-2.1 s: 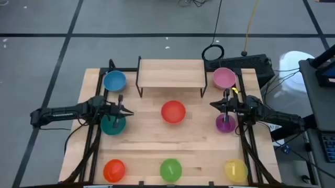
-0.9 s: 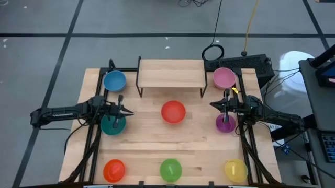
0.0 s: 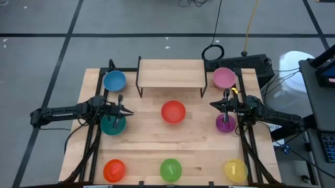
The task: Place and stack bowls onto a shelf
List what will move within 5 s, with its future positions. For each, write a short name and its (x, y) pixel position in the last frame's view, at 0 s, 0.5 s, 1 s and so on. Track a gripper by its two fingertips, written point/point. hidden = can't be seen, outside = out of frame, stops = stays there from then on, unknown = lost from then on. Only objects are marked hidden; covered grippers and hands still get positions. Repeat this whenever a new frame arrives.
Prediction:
robot's left gripper: (135, 114)/(134, 116) (135, 111)/(135, 112) (128, 97)/(128, 99) (124, 93)/(125, 94) (124, 93)/(124, 93) (133, 103)/(133, 104) (136, 109)/(136, 109) (139, 107)/(139, 108) (148, 106)/(148, 110) (155, 110)/(154, 114) (161, 116)/(159, 120)
robot's right gripper: (210, 105)/(210, 104) (210, 104)/(210, 104) (211, 103)/(211, 103) (215, 99)/(215, 99) (216, 97)/(216, 97) (216, 97)/(216, 97) (216, 97)/(216, 97) (217, 97)/(217, 97) (219, 90)/(219, 90) (223, 89)/(223, 89) (222, 89)/(222, 88)

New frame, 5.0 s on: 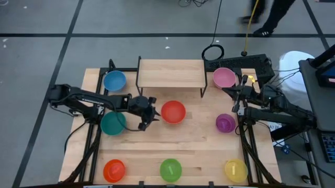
red bowl: (173, 112) (173, 112) (173, 112) (173, 112) (170, 109) (166, 104) (162, 98) (156, 75) (150, 64) (150, 66) (152, 68)
robot's left gripper: (161, 116)/(160, 120) (164, 118)/(162, 121) (164, 119)/(161, 122) (167, 118)/(164, 120) (167, 118)/(165, 120) (167, 115)/(167, 115) (157, 111)/(157, 111) (156, 88)/(156, 89) (152, 76)/(152, 77) (153, 80)/(153, 80) (152, 77)/(152, 80)

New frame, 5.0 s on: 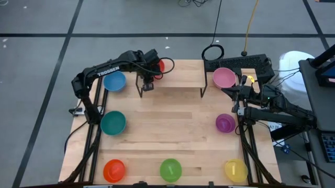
robot's left gripper: (152, 78)/(152, 81) (151, 77)/(152, 81) (152, 73)/(153, 78) (140, 77)/(142, 81) stops
robot's right gripper: (221, 89)/(221, 89) (221, 89)/(221, 89) (222, 87)/(222, 87) (220, 87)/(220, 87) (231, 89)/(231, 89) (225, 84)/(225, 84) (220, 85)/(220, 85) (220, 83)/(223, 79) (218, 85)/(220, 83) stops

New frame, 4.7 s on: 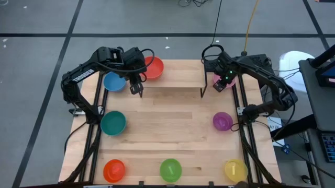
pink bowl: (224, 78) (224, 78) (224, 78) (224, 78) (228, 76) (237, 63) (226, 49) (196, 43) (179, 50) (172, 64) (168, 84)
robot's left gripper: (140, 78)/(142, 82) (140, 78)/(142, 82) (140, 78)/(142, 82) (140, 78)/(142, 82) (140, 78)/(142, 82) (140, 78)/(142, 82) (133, 70)/(135, 74) (124, 64)/(127, 68) (122, 65)/(124, 69) (129, 67)/(130, 71) (149, 81)/(147, 86)
robot's right gripper: (218, 86)/(221, 84) (217, 86)/(219, 84) (216, 84)/(218, 81) (219, 88)/(221, 86) (221, 86)/(221, 86) (231, 73)/(232, 73) (220, 60)/(220, 60) (190, 57)/(190, 57) (168, 64)/(168, 64) (175, 77)/(175, 77) (178, 97)/(178, 97)

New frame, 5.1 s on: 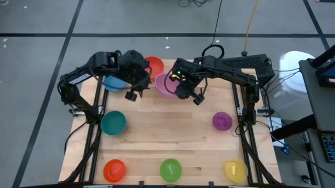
pink bowl: (168, 86) (168, 93) (169, 96) (169, 91) (168, 86) (167, 81) (158, 71) (149, 61) (150, 63) (152, 65) (152, 66)
robot's left gripper: (152, 85)/(150, 89) (158, 90)/(155, 95) (160, 97)/(158, 101) (159, 101)/(159, 102) (158, 99)/(158, 100) (159, 93)/(159, 93) (151, 83)/(151, 84) (149, 72)/(149, 73) (153, 74)/(153, 74) (151, 72)/(152, 76) (145, 71)/(146, 76)
robot's right gripper: (179, 97)/(179, 97) (179, 102)/(179, 102) (180, 105)/(180, 105) (181, 104)/(181, 104) (179, 103)/(178, 102) (177, 97)/(174, 93) (184, 78)/(182, 72) (194, 72)/(193, 65) stops

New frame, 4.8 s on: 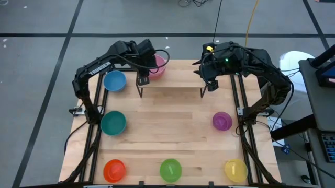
small purple bowl: (222, 121) (222, 121) (222, 121) (222, 121) (222, 121) (222, 121) (222, 121) (222, 121) (222, 121) (220, 119) (215, 113)
robot's left gripper: (148, 70)/(148, 75) (142, 84)/(142, 88) (144, 100)/(143, 105) (149, 109)/(149, 114) (151, 105)/(151, 110) (147, 106)/(148, 112) (147, 108)/(147, 114) stops
robot's right gripper: (194, 71)/(194, 65) (200, 78)/(199, 72) (203, 88)/(203, 82) (217, 103)/(215, 97) (219, 110)/(219, 106) (219, 115)/(218, 111) (216, 114)/(216, 110) (216, 114)/(216, 110) (217, 115)/(216, 111) (213, 114)/(213, 113) (214, 106)/(214, 106)

